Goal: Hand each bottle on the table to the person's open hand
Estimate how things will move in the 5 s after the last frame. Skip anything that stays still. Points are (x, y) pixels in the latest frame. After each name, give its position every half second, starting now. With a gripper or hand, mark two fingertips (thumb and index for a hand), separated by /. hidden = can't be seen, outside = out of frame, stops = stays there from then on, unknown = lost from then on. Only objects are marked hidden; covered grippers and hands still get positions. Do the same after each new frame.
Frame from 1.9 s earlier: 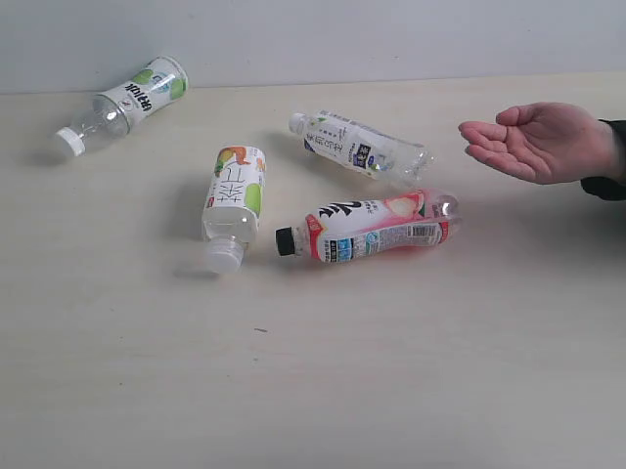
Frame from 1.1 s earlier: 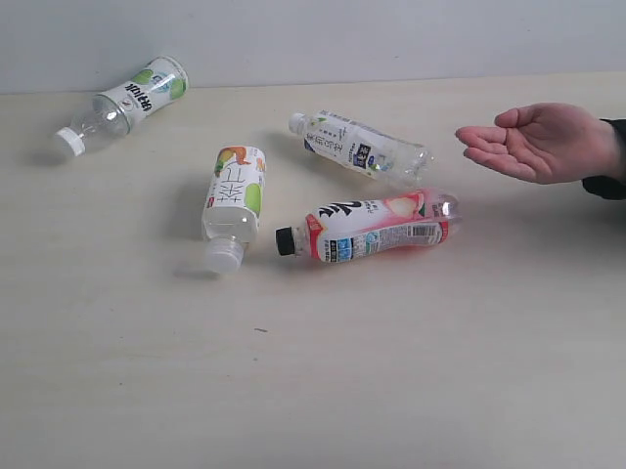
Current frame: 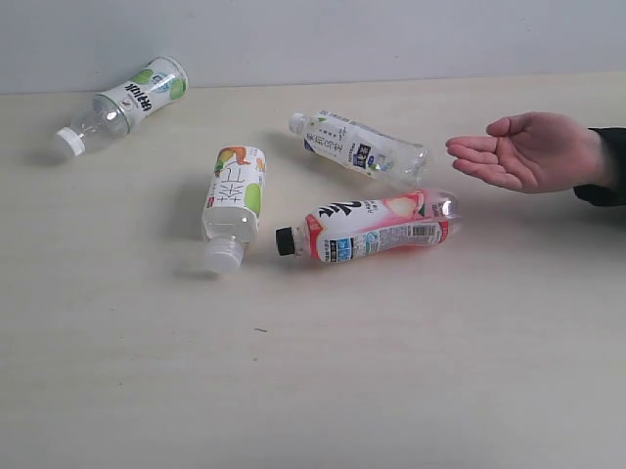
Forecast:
lime-label bottle: (128, 103) (128, 103) (128, 103) (128, 103) (128, 103) (128, 103) (128, 103) (128, 103) (125, 97) (117, 81) (116, 95)
robot's left gripper: outside outside outside (80, 61)/(81, 61) (50, 39)/(112, 63) (77, 66)/(126, 95) (94, 76)/(141, 105) (100, 90)/(145, 118) (107, 111)/(148, 135) (104, 104)/(144, 122) (103, 117)/(157, 124)

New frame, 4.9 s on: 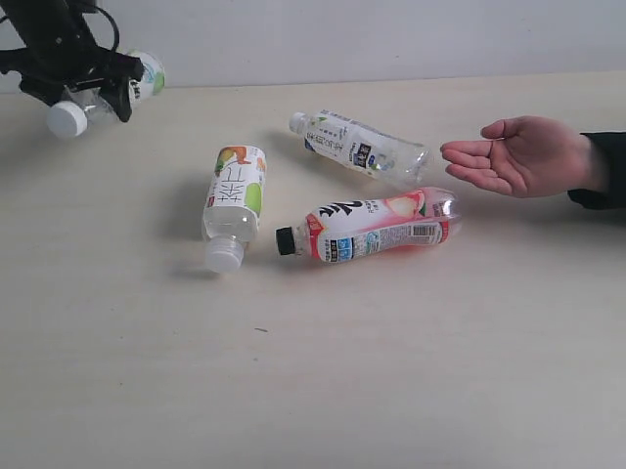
lime-label bottle: (110, 92) (143, 107) (273, 103) (441, 94) (500, 112) (513, 133) (503, 148) (505, 151) (515, 150) (521, 148) (524, 147)
person's hand: (481, 133)/(440, 148) (481, 133)/(439, 148) (483, 132)/(442, 146) (484, 130)/(445, 145) (484, 131)/(446, 145) (485, 131)/(447, 147) (486, 131)/(449, 149) (492, 128)/(458, 145) (502, 124)/(471, 139) (511, 121)/(480, 137) (518, 119)/(483, 141)
robot's left gripper: (87, 98)/(139, 104) (77, 141)/(144, 139) (226, 144)/(295, 122) (459, 154)/(552, 126) (519, 181)/(597, 146) (541, 200)/(615, 168) (523, 213)/(590, 180) (524, 213)/(592, 181) (518, 216)/(598, 180) (518, 216)/(599, 180) (522, 204)/(615, 173)

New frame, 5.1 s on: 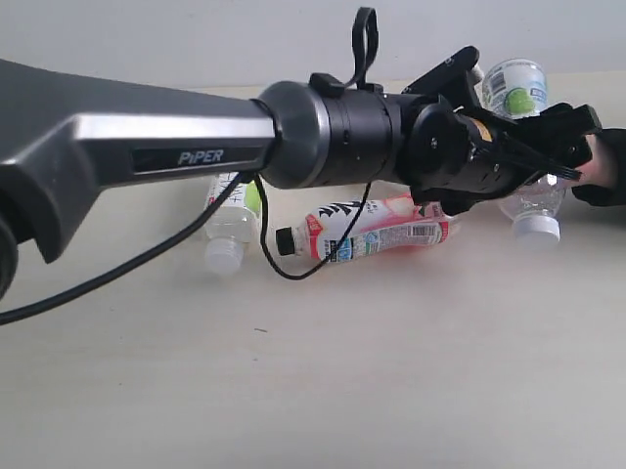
lime-label bottle: (524, 147) (539, 145) hidden hidden hidden hidden hidden hidden hidden hidden hidden
person's hand: (518, 119)/(483, 142) (528, 119)/(486, 151) outside outside (481, 100)/(441, 108) (480, 101)/(439, 110) (478, 103)/(435, 113) (478, 105)/(435, 115) (478, 108)/(435, 117) (475, 112)/(434, 121) (475, 113)/(433, 124)
robot's left gripper: (523, 201)/(618, 171) (450, 144)/(549, 155) (298, 163)/(326, 186) (177, 141)/(177, 141) (183, 131)/(183, 132) (194, 140)/(195, 141) (196, 134)/(197, 134) (213, 153)/(240, 153) (210, 155)/(272, 155) (223, 172)/(282, 175) (226, 191)/(283, 195)

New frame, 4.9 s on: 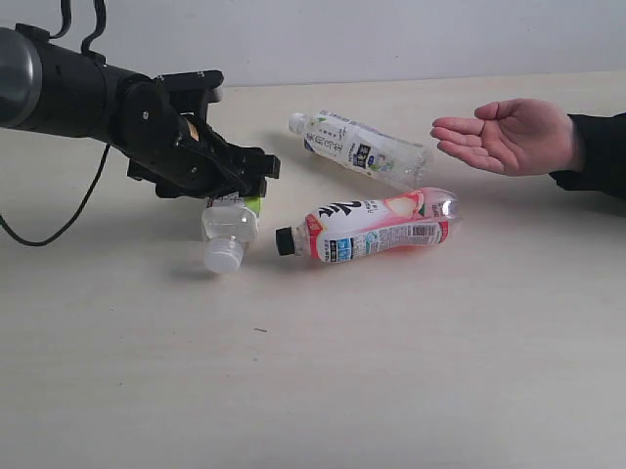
tea bottle with orange and green label: (234, 202) (227, 191) (342, 152) (457, 112) (506, 108) (506, 127) (506, 133) (508, 128) (519, 122) (580, 88) hidden
person's hand: (475, 112)/(433, 123) (474, 116)/(432, 126) (478, 119)/(437, 132) (483, 121)/(441, 138) (486, 123)/(445, 143) (490, 122)/(450, 149) (489, 122)/(442, 151) (487, 121)/(433, 146) (497, 111)/(439, 133) (570, 92)/(528, 107) outside
robot's left gripper: (226, 187)/(283, 191) (226, 180)/(275, 183) (318, 131)/(377, 126) (477, 91)/(547, 68) (505, 120)/(566, 91) (501, 139)/(560, 112) (489, 148)/(567, 120) (482, 130)/(575, 109) (454, 111)/(554, 117) (367, 133)/(445, 183) (296, 165)/(345, 209)

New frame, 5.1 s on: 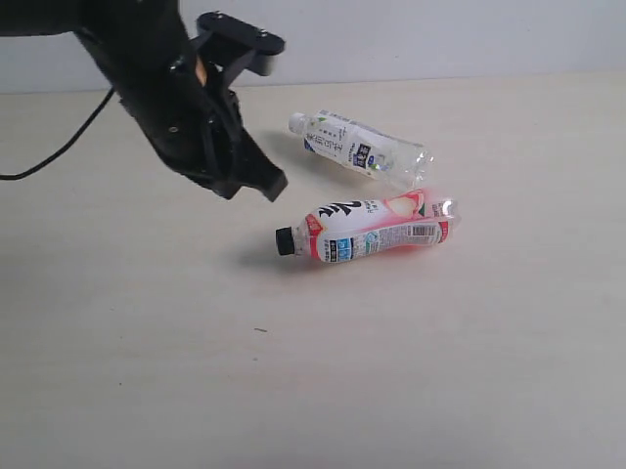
person's hand: outside outside outside outside (523, 70)/(482, 73) (489, 95)/(446, 102) (472, 106)/(427, 112) (477, 107)/(430, 113) (477, 110)/(431, 114) (477, 112)/(431, 118) (476, 114)/(430, 122)
robot's left gripper: (256, 188)/(260, 191) (240, 177)/(240, 178) (243, 158)/(244, 159) (223, 206)/(224, 206) (206, 217)/(207, 218) (190, 214)/(191, 214) (241, 196)/(241, 197) (303, 153)/(322, 210) (366, 176)/(381, 239) (362, 197)/(376, 258) (358, 207)/(370, 267)

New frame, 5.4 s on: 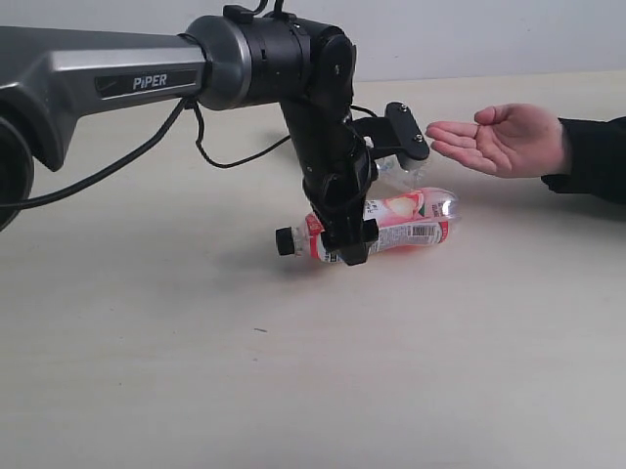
pink bottle with black cap: (373, 227) (371, 228) (390, 225) (441, 187) (533, 95) (526, 101) (494, 132) (499, 138) (503, 139) hidden hidden
person's hand: (475, 116)/(429, 125) (475, 119)/(429, 128) (475, 122)/(430, 131) (475, 123)/(431, 135) (475, 124)/(431, 139) (478, 123)/(436, 144) (481, 122)/(442, 149) (484, 125)/(447, 155) (486, 126)/(449, 157) outside outside
robot's left gripper: (359, 206)/(371, 266) (358, 214)/(368, 263) (350, 218)/(363, 267) (414, 189)/(458, 237) (545, 113)/outside (522, 140)/(587, 103) (504, 173)/(560, 138) (507, 178)/(565, 144) (503, 185)/(579, 143) (515, 177)/(601, 140) (609, 76)/(617, 74)

